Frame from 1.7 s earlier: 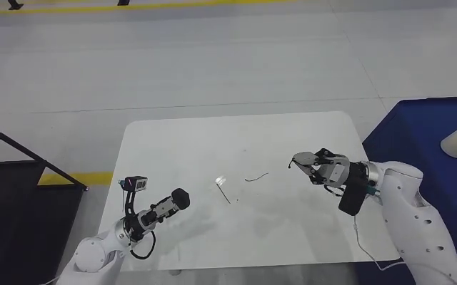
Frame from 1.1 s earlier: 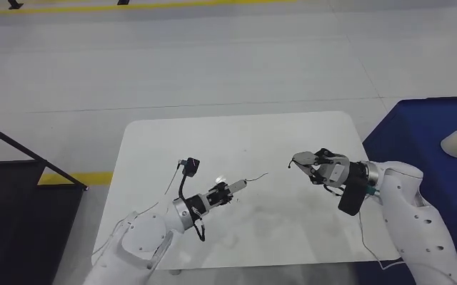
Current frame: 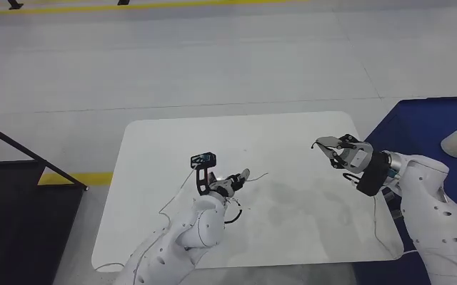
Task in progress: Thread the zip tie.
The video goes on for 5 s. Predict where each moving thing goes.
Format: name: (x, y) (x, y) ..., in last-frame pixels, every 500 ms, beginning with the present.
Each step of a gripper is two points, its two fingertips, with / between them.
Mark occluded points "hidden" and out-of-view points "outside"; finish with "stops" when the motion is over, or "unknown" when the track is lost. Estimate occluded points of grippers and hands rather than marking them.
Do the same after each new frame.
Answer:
robot's left gripper: (213, 178)/(251, 170) (216, 190)/(253, 176) (217, 184)/(253, 169) (223, 178)/(238, 171) (213, 180)/(227, 175) (214, 184)/(229, 179) (215, 185)/(228, 180) (220, 183)/(221, 182) (216, 181)/(217, 181) (209, 185)/(224, 181) (210, 189)/(226, 187)

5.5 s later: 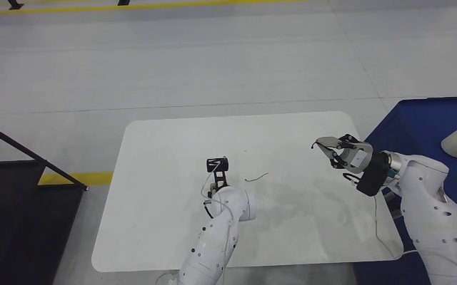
straight black zip tie: hidden hidden hidden (238, 162) (239, 161) (240, 158) (242, 155) (255, 170) (258, 180) (264, 184) (263, 185)
bent black zip tie: (324, 146) (324, 146) (315, 153) (306, 160) (304, 163) (296, 172) (286, 183) (280, 201) (282, 202) stops
robot's left gripper: (212, 191)/(227, 189) (220, 187)/(220, 187) (229, 178)/(230, 178) (233, 163)/(233, 162) (235, 150)/(235, 150) (235, 150)/(235, 150) (236, 141)/(236, 142) (251, 156)/(251, 157) (251, 168)/(251, 168) (256, 171)/(255, 171) (257, 174)/(257, 174)
robot's right gripper: (314, 143)/(314, 142) (314, 143)/(314, 142) (314, 143)/(314, 142) (296, 156)/(296, 156) (292, 164)/(292, 163) (292, 164)/(292, 163) (272, 187)/(272, 186) (264, 206)/(264, 206) (270, 205)/(270, 204) (273, 202)/(273, 201) (273, 202)/(273, 201)

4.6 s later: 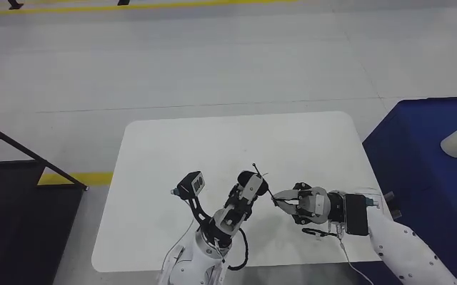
straight black zip tie: (265, 185) (263, 185) (261, 185) (262, 186) (264, 190) (265, 197) (267, 199) (269, 201) (267, 196) (261, 182) (281, 153)
bent black zip tie: (285, 199) (285, 199) (285, 199) (285, 199) (283, 199) (281, 203) (284, 201) (282, 200) (282, 197) (281, 192) (298, 169)
robot's left gripper: (260, 174)/(260, 174) (256, 174)/(256, 174) (254, 172)/(254, 173) (258, 174)/(258, 174) (258, 180)/(258, 180) (262, 190)/(262, 190) (263, 193)/(264, 194) (267, 199)/(267, 200) (265, 195)/(266, 197) (244, 171)/(257, 221) (242, 169)/(254, 226)
robot's right gripper: (273, 202)/(273, 201) (273, 202)/(273, 201) (273, 202)/(273, 201) (273, 202)/(273, 201) (271, 201)/(271, 201) (270, 206)/(270, 205) (273, 204)/(273, 203) (270, 203)/(270, 203) (269, 203)/(269, 202) (268, 196)/(269, 195) (286, 166)/(287, 165)

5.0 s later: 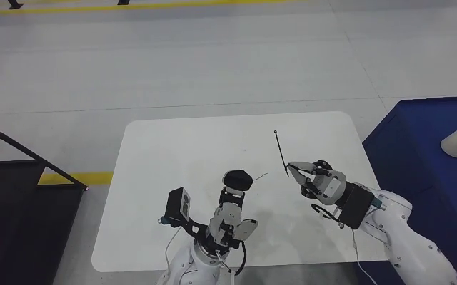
robot's left gripper: (242, 169)/(254, 226) (264, 180)/(306, 247) (265, 182)/(306, 248) (267, 174)/(293, 219) (288, 183)/(299, 213) (285, 171)/(280, 175) (292, 176)/(287, 180) (293, 174)/(289, 177) (292, 171)/(289, 173) (293, 171)/(292, 171) (295, 175)/(295, 175)
robot's right gripper: (286, 166)/(287, 165) (286, 166)/(287, 165) (286, 166)/(287, 165) (286, 166)/(287, 165) (286, 166)/(287, 165) (286, 166)/(287, 165) (286, 166)/(287, 165) (286, 166)/(287, 165) (286, 166)/(287, 165) (286, 166)/(287, 165) (291, 158)/(291, 158)

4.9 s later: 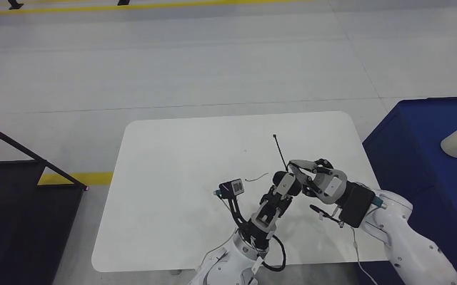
straight black zip tie: (282, 157) (285, 159) (286, 161) (286, 161) (286, 162) (285, 163) (293, 166) (301, 170) (304, 177) (307, 184) (299, 198)
bent black zip tie: (299, 167) (303, 164) (299, 169) (298, 175) (298, 178) (298, 177) (302, 174) (305, 170) (307, 170) (310, 170) (300, 177)
robot's left gripper: (293, 173)/(293, 173) (299, 186)/(299, 186) (292, 181)/(292, 181) (291, 181)/(291, 182) (292, 182)/(292, 182) (290, 181)/(290, 181) (297, 184)/(297, 184) (299, 185)/(299, 186) (301, 191)/(301, 191) (293, 186)/(295, 186) (229, 164)/(213, 166)
robot's right gripper: (287, 164)/(287, 163) (301, 148)/(301, 148) (280, 179)/(285, 165) (285, 184)/(288, 170) (285, 185)/(287, 174) (286, 185)/(287, 175) (286, 183)/(287, 176) (292, 170)/(292, 170) (306, 156)/(306, 156) (301, 156)/(301, 155) (288, 176)/(288, 175)

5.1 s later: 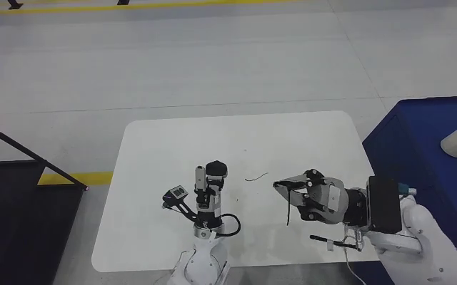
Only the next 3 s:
straight black zip tie: (288, 206) (262, 224) (265, 217) hidden hidden hidden (197, 166)
bent black zip tie: (288, 185) (261, 202) (261, 193) (238, 184) (216, 175) (210, 173) (204, 171)
robot's left gripper: (219, 162)/(199, 169) (203, 162)/(183, 173) (203, 162)/(183, 173) (144, 162)/(115, 192) stops
robot's right gripper: (274, 186)/(274, 186) (244, 205)/(244, 204) (246, 198)/(246, 197) (250, 163)/(250, 163) (212, 175)/(212, 174) (216, 197)/(218, 153) (262, 191)/(286, 135)

